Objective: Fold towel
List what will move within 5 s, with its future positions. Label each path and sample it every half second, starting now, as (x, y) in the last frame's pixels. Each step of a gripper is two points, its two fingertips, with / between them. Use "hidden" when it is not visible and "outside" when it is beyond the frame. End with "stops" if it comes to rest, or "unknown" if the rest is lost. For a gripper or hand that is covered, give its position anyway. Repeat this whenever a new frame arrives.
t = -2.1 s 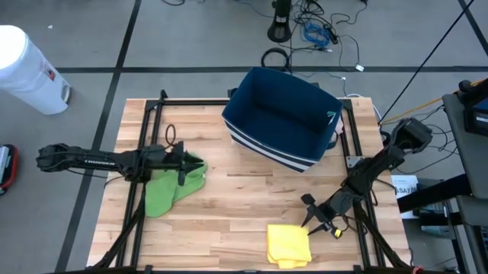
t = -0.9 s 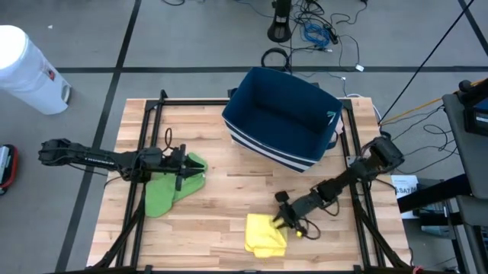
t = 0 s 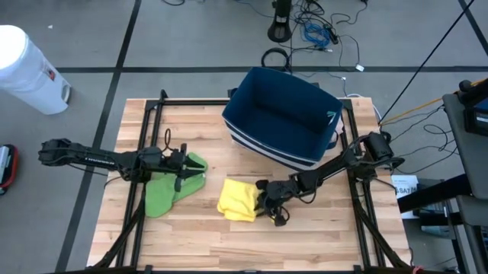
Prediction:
yellow towel: (238, 200) (226, 169) (225, 169) (225, 169) (225, 169) (225, 169) (220, 151) (216, 148) (213, 145) stops
robot's left gripper: (205, 167)/(204, 172) (206, 165)/(205, 170) (206, 160)/(206, 165) (211, 157)/(211, 162) (228, 161)/(228, 166) (226, 161)/(226, 165) (217, 142)/(218, 146) (216, 129)/(218, 132) (211, 135)/(212, 140) (206, 156)/(208, 160) (203, 161)/(204, 166)
robot's right gripper: (256, 215)/(254, 210) (239, 182)/(239, 177) (236, 183)/(236, 177) (246, 175)/(246, 169) (264, 171)/(264, 164) (269, 175)/(268, 169) (271, 182)/(270, 176) (272, 182)/(271, 176) (274, 184)/(273, 178) (276, 187)/(274, 181) (279, 194)/(277, 188)

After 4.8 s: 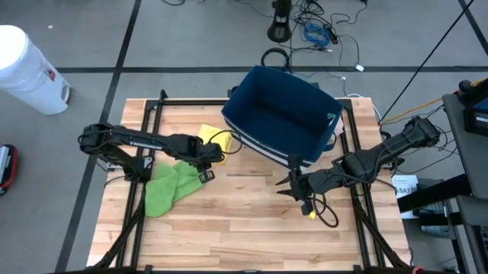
robot's left gripper: (206, 160)/(208, 164) (203, 159)/(206, 167) (201, 160)/(205, 167) (203, 163)/(203, 163) (199, 169)/(199, 169) (206, 181)/(206, 181) (202, 185)/(202, 185) (206, 188)/(206, 188) (206, 185)/(206, 187) (207, 189)/(207, 195) (207, 190)/(206, 199)

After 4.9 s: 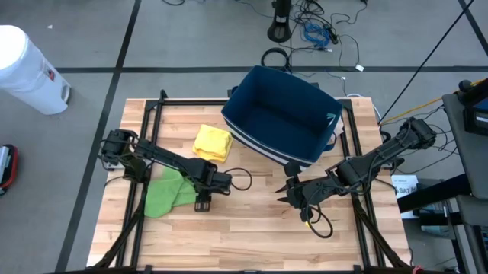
green towel: (173, 191) (174, 192) (176, 194) (198, 202) (235, 207) (249, 211) (249, 213) (250, 214) (252, 210) (255, 198) (258, 159)
robot's left gripper: (206, 191)/(206, 200) (208, 186)/(207, 194) (209, 190)/(209, 190) (231, 196)/(230, 196) (241, 186)/(241, 186) (243, 205)/(243, 205) (245, 202)/(245, 202) (246, 203)/(246, 203) (246, 204)/(246, 204) (248, 179)/(248, 179) (252, 151)/(252, 151)
robot's right gripper: (278, 198)/(276, 192) (278, 198)/(276, 192) (278, 198)/(276, 192) (279, 202)/(277, 197) (281, 215)/(278, 209) (271, 201)/(269, 195) (267, 206)/(265, 200) (263, 199)/(261, 193) (261, 194)/(261, 193) (279, 183)/(279, 183) (298, 160)/(298, 160)

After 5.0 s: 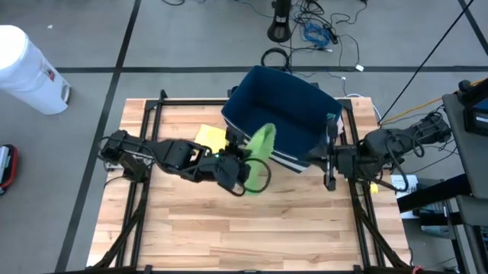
green towel: (258, 159) (258, 181) (258, 192) (257, 200) (259, 193) (263, 194) (275, 203) (305, 209) (297, 205) (289, 199) (283, 195)
robot's left gripper: (252, 151)/(252, 151) (256, 170)/(256, 170) (257, 181)/(257, 181) (256, 189)/(256, 189) (257, 184)/(257, 184) (258, 189)/(258, 189) (267, 198)/(267, 198) (282, 211)/(282, 211) (271, 187)/(271, 187) (252, 174)/(252, 176) (248, 168)/(248, 175)
robot's right gripper: (298, 160)/(298, 160) (294, 173)/(293, 170) (284, 188)/(280, 176) (280, 198)/(274, 186) (277, 195)/(272, 183) (275, 187)/(272, 180) (294, 197)/(294, 197) (322, 200)/(322, 200) (292, 187)/(292, 187) (285, 181)/(283, 177) (291, 189)/(287, 179)

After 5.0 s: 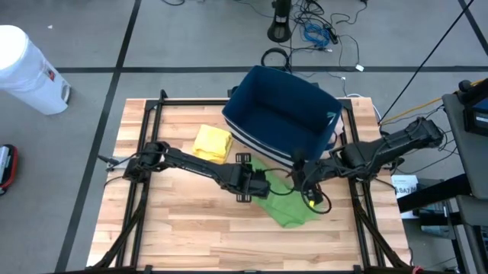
green towel: (283, 195) (281, 195) (280, 195) (279, 196) (277, 196) (276, 196) (276, 196) (274, 195) (274, 194) (273, 194) (270, 195)
blue fabric bin: (283, 118) (286, 123) (289, 127) stops
robot's left gripper: (248, 168)/(248, 175) (271, 203)/(268, 211) (277, 204)/(274, 212) (278, 200)/(275, 207) (275, 206)/(272, 214) (277, 218)/(273, 226) (279, 224)/(275, 232) (288, 228)/(284, 235) stops
robot's right gripper: (291, 189)/(287, 179) (306, 215)/(302, 206) (309, 212)/(305, 203) (311, 186)/(308, 176) (326, 240)/(318, 230) (310, 243)/(306, 234) (306, 227)/(304, 221) (304, 220)/(303, 215) (304, 218)/(303, 216) (303, 218)/(303, 218) (293, 227)/(293, 227)

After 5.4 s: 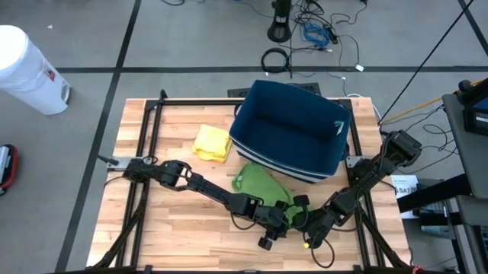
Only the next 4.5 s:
robot's right gripper: (291, 226)/(291, 226) (292, 233)/(291, 231) (291, 230)/(290, 224) (294, 226)/(293, 222) (294, 222)/(294, 220) (294, 221)/(294, 220) (294, 221)/(294, 220) (294, 231)/(292, 226) (291, 240)/(287, 233) (289, 232)/(286, 225)

